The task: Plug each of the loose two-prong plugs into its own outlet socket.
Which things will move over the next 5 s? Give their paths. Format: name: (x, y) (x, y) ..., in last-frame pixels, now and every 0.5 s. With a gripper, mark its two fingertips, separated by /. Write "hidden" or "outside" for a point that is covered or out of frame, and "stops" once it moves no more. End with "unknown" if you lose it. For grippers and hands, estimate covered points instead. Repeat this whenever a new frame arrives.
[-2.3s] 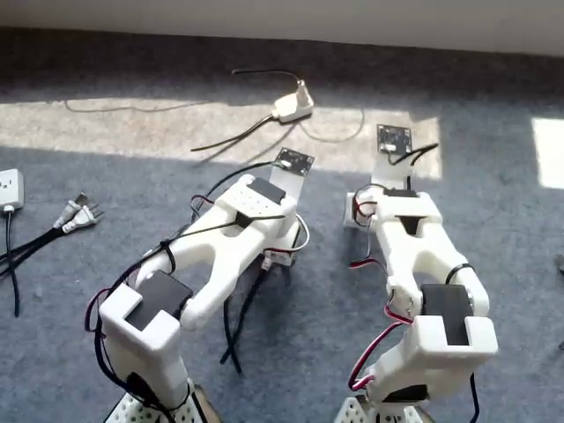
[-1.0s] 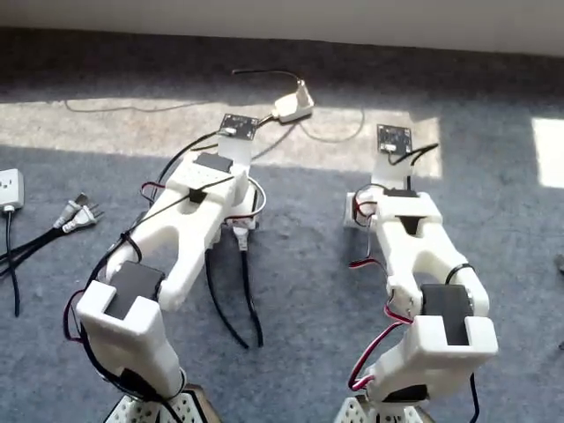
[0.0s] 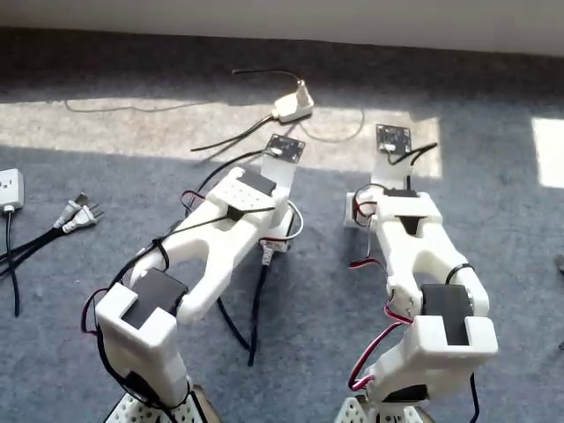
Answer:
white two-prong plug with black cord: (268, 249) (269, 248) (271, 247) (272, 248) (273, 248) (280, 254) (286, 261) (279, 255) stops
left gripper: (258, 236)/(274, 241) (255, 230)/(270, 235) (254, 226)/(268, 231) (258, 233)/(271, 237) (263, 237)/(275, 242) (273, 243)/(285, 248) (284, 249)/(294, 254) (271, 242)/(281, 247) (267, 224)/(278, 228) (260, 229)/(271, 234) (260, 229)/(271, 234)

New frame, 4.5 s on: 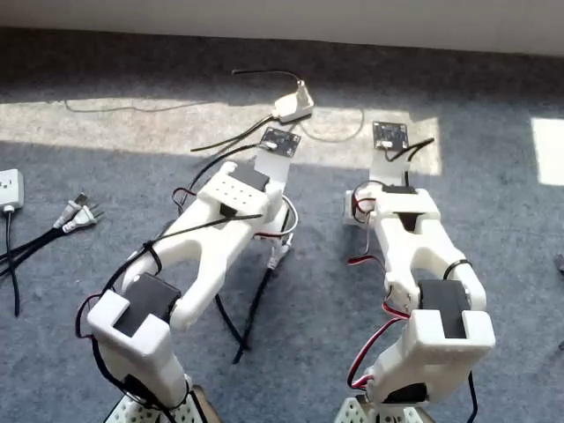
white two-prong plug with black cord: (279, 253) (279, 252) (279, 251) (268, 242) (268, 242) (267, 248) (266, 253) (265, 258) stops
left gripper: (260, 229)/(271, 234) (260, 229)/(271, 234) (256, 227)/(267, 232) (234, 229)/(251, 233) (227, 196)/(248, 198) (234, 213)/(257, 217) (240, 230)/(265, 236) (246, 248)/(273, 255) (239, 250)/(268, 258) (241, 258)/(269, 267) (248, 262)/(275, 270)

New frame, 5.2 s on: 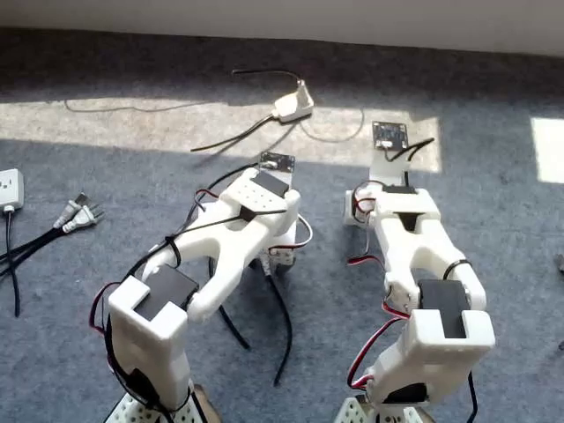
white two-prong plug with black cord: (264, 260) (260, 256) (256, 252) (254, 253) (253, 254) (253, 256) (254, 256) (245, 234) (236, 211) (239, 207) (241, 204)
white outlet socket with black cord: (211, 225) (211, 225) (211, 225) (206, 225) (200, 226) stops
left gripper: (251, 263)/(278, 271) (246, 255)/(270, 259) (242, 246)/(262, 248) (237, 244)/(257, 246) (232, 244)/(252, 247) (230, 244)/(249, 248) (231, 245)/(250, 248) (231, 224)/(249, 228) (231, 204)/(248, 208) (233, 202)/(249, 208) (235, 201)/(251, 207)

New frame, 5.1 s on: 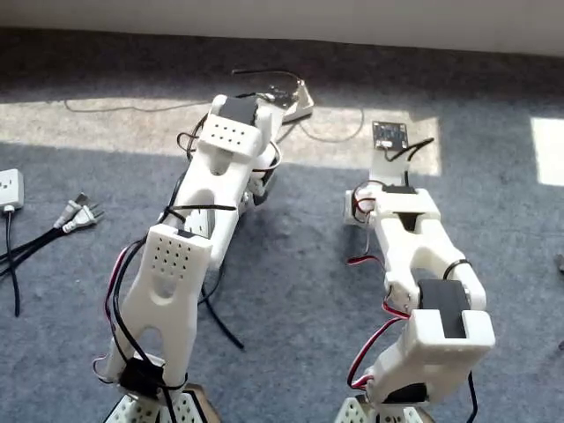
white two-prong plug with black cord: (241, 204) (237, 207) (235, 210) (232, 214) (231, 216) (231, 216) (231, 216) (234, 216) (236, 217) (236, 217) (240, 213)
left gripper: (235, 201)/(251, 207) (230, 200)/(246, 206) (219, 202)/(237, 207) (209, 204)/(229, 209) (205, 207)/(227, 212) (213, 212)/(238, 217) (221, 217)/(248, 223) (225, 216)/(244, 221) (227, 216)/(244, 221) (227, 216)/(244, 222) (231, 213)/(247, 219)

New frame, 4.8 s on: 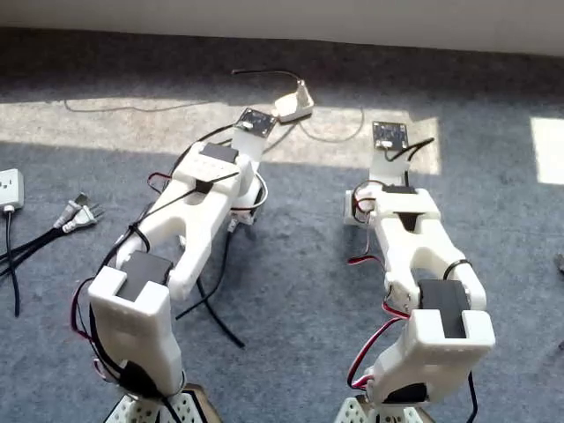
white two-prong plug with black cord: (236, 217) (251, 204) (280, 185) (289, 187) (302, 202) (307, 207) (308, 207) (305, 201) (306, 202) (307, 206) (309, 211)
left gripper: (227, 216)/(244, 222) (244, 203)/(259, 210) (273, 181)/(289, 188) (281, 183)/(297, 190) (295, 199)/(312, 207) (300, 204)/(316, 212) (300, 202)/(315, 212) (297, 198)/(313, 207) (298, 199)/(314, 208) (300, 202)/(315, 210) (305, 204)/(318, 213)
right gripper: (380, 215)/(389, 215) (380, 215)/(389, 215) (380, 215)/(389, 215) (381, 210)/(390, 210) (386, 193)/(394, 193) (356, 188)/(363, 187) (311, 190)/(317, 188) (305, 206)/(311, 203) (283, 204)/(289, 200) (300, 178)/(306, 176) (325, 172)/(331, 170)

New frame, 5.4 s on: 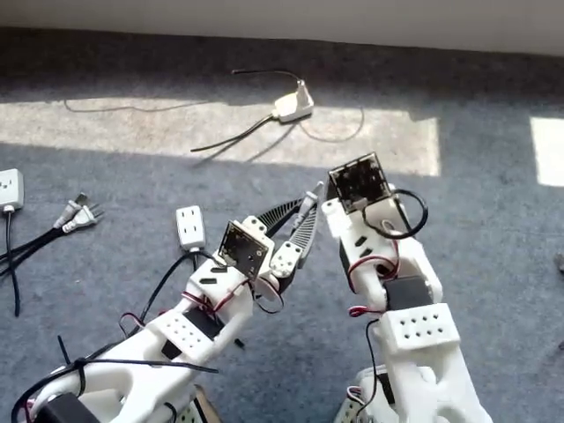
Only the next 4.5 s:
white two-prong plug with black cord: (307, 205) (307, 206) (309, 209) (308, 205) (308, 207) (308, 204) (308, 207) (308, 209) (311, 228) (308, 227)
left gripper: (302, 199)/(316, 207) (302, 200)/(316, 208) (304, 203)/(318, 211) (303, 200)/(317, 208) (304, 200)/(317, 208) (302, 198)/(316, 206) (303, 200)/(316, 208) (304, 202)/(316, 211) (309, 219)/(321, 230) (307, 219)/(318, 229)
right gripper: (329, 174)/(335, 171) (313, 167)/(319, 166) (312, 174)/(318, 172) (332, 184)/(338, 182) (315, 152)/(321, 150) (334, 167)/(340, 164) (323, 164)/(329, 161) (311, 161)/(317, 159) (318, 180)/(324, 178) (315, 180)/(321, 178)

